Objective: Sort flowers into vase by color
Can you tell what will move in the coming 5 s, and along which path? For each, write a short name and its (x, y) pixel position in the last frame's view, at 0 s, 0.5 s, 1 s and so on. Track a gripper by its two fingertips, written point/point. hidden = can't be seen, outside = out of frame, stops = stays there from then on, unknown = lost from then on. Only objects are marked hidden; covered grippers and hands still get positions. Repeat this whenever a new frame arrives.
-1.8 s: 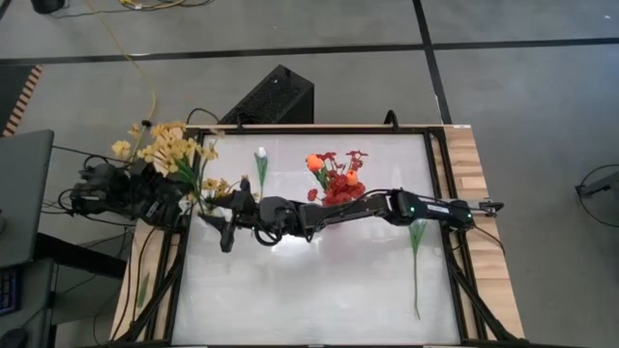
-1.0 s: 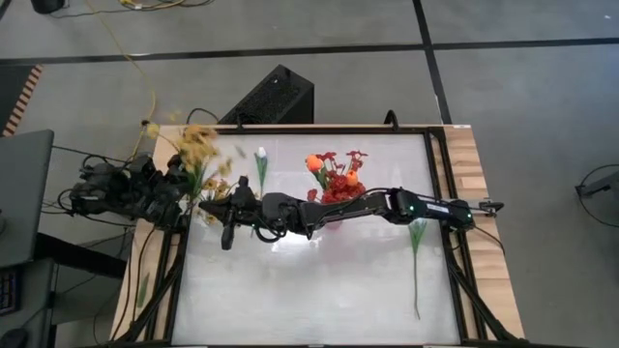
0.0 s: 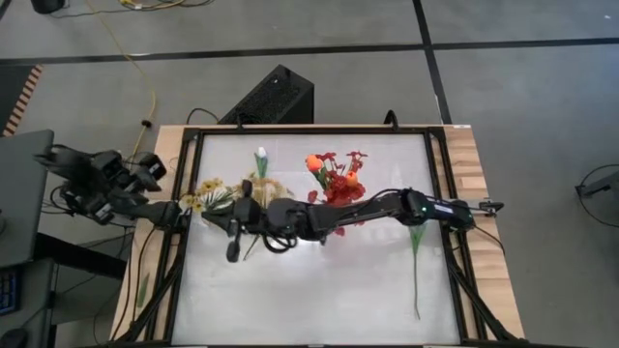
yellow flower bunch: (259, 203) (263, 204) (264, 204) (264, 204) (264, 204) (264, 204) (264, 204) (264, 204) (279, 218) (273, 251) (263, 254)
robot's left gripper: (161, 190)/(150, 200) (169, 193)/(161, 203) (196, 226)/(186, 235) (198, 254)/(191, 262) (185, 281)/(180, 288) (203, 282)/(202, 291) (235, 270)/(237, 280) (242, 254)/(247, 262) (239, 259)/(239, 259) (218, 279)/(218, 279) (211, 279)/(210, 283)
robot's right gripper: (202, 215)/(202, 212) (236, 269)/(237, 266) (236, 268)/(237, 265) (248, 268)/(249, 266) (269, 269)/(270, 266) (289, 275)/(289, 272) (297, 281)/(297, 278) (304, 281)/(304, 278) (304, 276)/(304, 273) (302, 277)/(302, 274) (296, 274)/(296, 271)

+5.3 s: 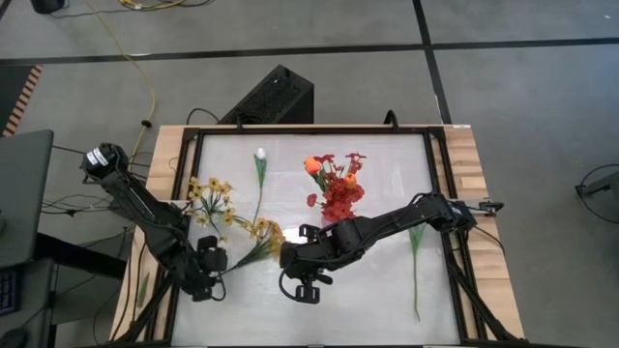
yellow flower bunch: (259, 246) (259, 244) (262, 246) (262, 235) (250, 207) (223, 171) (163, 105) (165, 99) (170, 131) (174, 137) (181, 136)
robot's left gripper: (223, 271)/(222, 282) (229, 265)/(231, 277) (228, 269)/(228, 269) (224, 247)/(224, 247) (222, 249)/(222, 249) (205, 217)/(205, 217) (172, 165)/(172, 165) (182, 146)/(182, 146) (194, 195)/(194, 195) (204, 204)/(204, 204) (207, 200)/(207, 200)
robot's right gripper: (293, 272)/(293, 269) (292, 269)/(292, 266) (292, 266)/(292, 263) (286, 265)/(286, 262) (277, 265)/(278, 262) (271, 266)/(271, 263) (267, 266)/(268, 263) (257, 265)/(258, 263) (218, 216)/(219, 213) (211, 219)/(215, 204) (205, 224)/(210, 208)

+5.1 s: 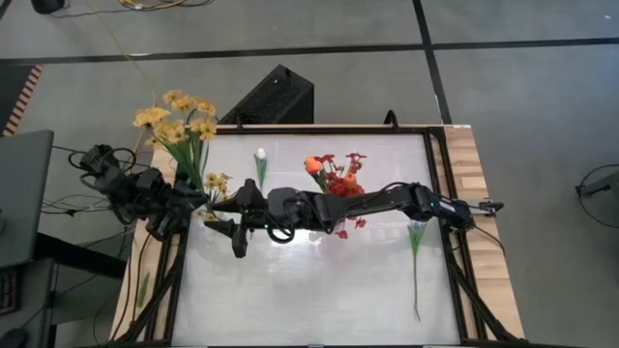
yellow flower bunch: (182, 136) (180, 135) (177, 160) (177, 171) (178, 167) (169, 160) (150, 134) (145, 118) (165, 133) (177, 146) (185, 153)
robot's left gripper: (208, 199)/(208, 199) (209, 198)/(208, 200) (216, 211)/(210, 222) (211, 213)/(205, 221) (217, 214)/(213, 222) (215, 218)/(215, 218) (188, 181)/(188, 181) (183, 154)/(183, 154) (195, 181)/(195, 181) (204, 187)/(204, 187) (208, 190)/(208, 190)
robot's right gripper: (205, 222)/(210, 207) (208, 212)/(208, 211) (220, 235)/(220, 234) (220, 236)/(220, 235) (220, 230)/(220, 229) (217, 234)/(222, 222) (216, 245)/(222, 229) (216, 245)/(222, 230) (216, 246)/(222, 230) (218, 253)/(223, 237) (220, 257)/(226, 241)

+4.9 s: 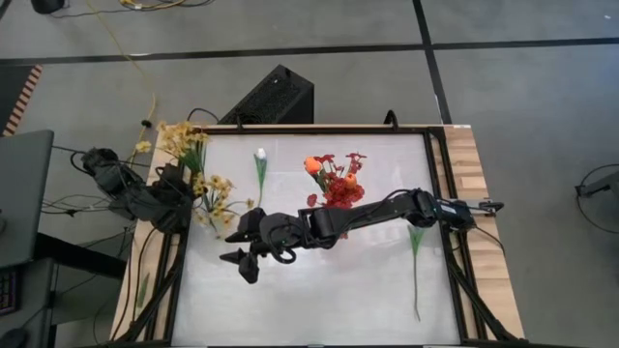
yellow flower bunch: (183, 152) (192, 159) (202, 166) (211, 172) (218, 175) (223, 177) stops
clear glass vase: (216, 220) (216, 220) (218, 222) (222, 225) (223, 228) stops
robot's left gripper: (208, 190)/(208, 190) (208, 196)/(208, 196) (224, 208)/(224, 208) (223, 214)/(224, 215) (219, 214)/(219, 218) (204, 231)/(203, 235) (199, 240)/(198, 244) stops
robot's right gripper: (220, 257)/(226, 241) (220, 253)/(226, 237) (220, 253)/(226, 237) (219, 250)/(226, 234) (220, 251)/(225, 235) (224, 259)/(227, 244) (309, 303)/(318, 287) (365, 313)/(376, 300) (396, 288)/(412, 284) (404, 266)/(419, 263) (405, 263)/(411, 262)

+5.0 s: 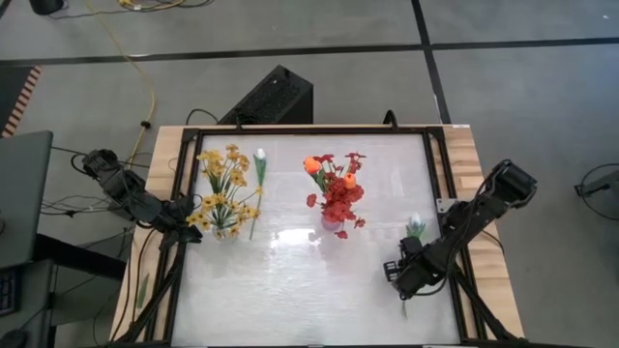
white tulip: (410, 253) (392, 211) (374, 169) (304, 157) (236, 155) (209, 153) (206, 156) (202, 155) (196, 150) stops
robot's left gripper: (200, 239)/(199, 243) (180, 258)/(178, 261) (171, 266)/(168, 269) (157, 270)/(150, 272) (172, 215)/(166, 220) (195, 201)/(188, 211) (209, 206)/(203, 217) (210, 211)/(209, 212) (198, 191)/(198, 191) (192, 176)/(192, 176) (202, 184)/(202, 184)
robot's right gripper: (405, 263)/(411, 262) (387, 264)/(387, 264) (372, 205)/(372, 205) (301, 196)/(301, 196) (212, 192)/(212, 192) (203, 185)/(203, 185) (203, 188)/(203, 187) (203, 193)/(203, 192) (203, 211)/(203, 203) (216, 241)/(213, 227) (224, 247)/(220, 232)

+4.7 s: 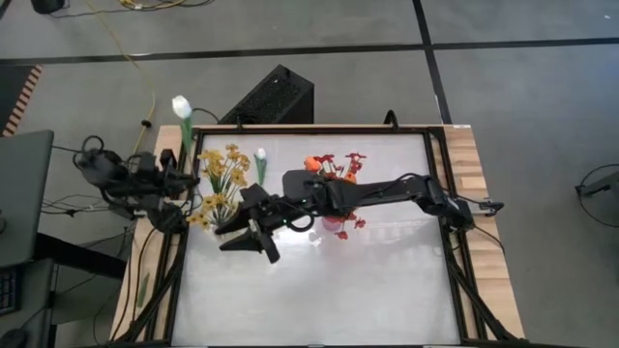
yellow flower bunch: (221, 215) (221, 215) (221, 215) (221, 214) (224, 216) (225, 216) (225, 219) (226, 223) stops
white tulip: (187, 143) (195, 152) (221, 170) (222, 173) (228, 178) (230, 180) (231, 183) (231, 186) (228, 189) (228, 186) (230, 190)
robot's left gripper: (200, 181)/(200, 181) (203, 185)/(203, 185) (216, 203)/(216, 203) (220, 205)/(220, 205) (223, 208)/(223, 208) (223, 212)/(223, 212) (222, 217)/(222, 217) (221, 220)/(221, 220) (220, 225)/(220, 225) stops
robot's right gripper: (220, 246)/(216, 232) (225, 250)/(221, 235) (226, 256)/(222, 240) (220, 237)/(219, 221) (217, 227)/(218, 212) (219, 229)/(220, 213) (219, 229)/(220, 214) (224, 201)/(232, 188) (228, 183)/(238, 173) (234, 179)/(242, 169) (240, 161)/(245, 154)

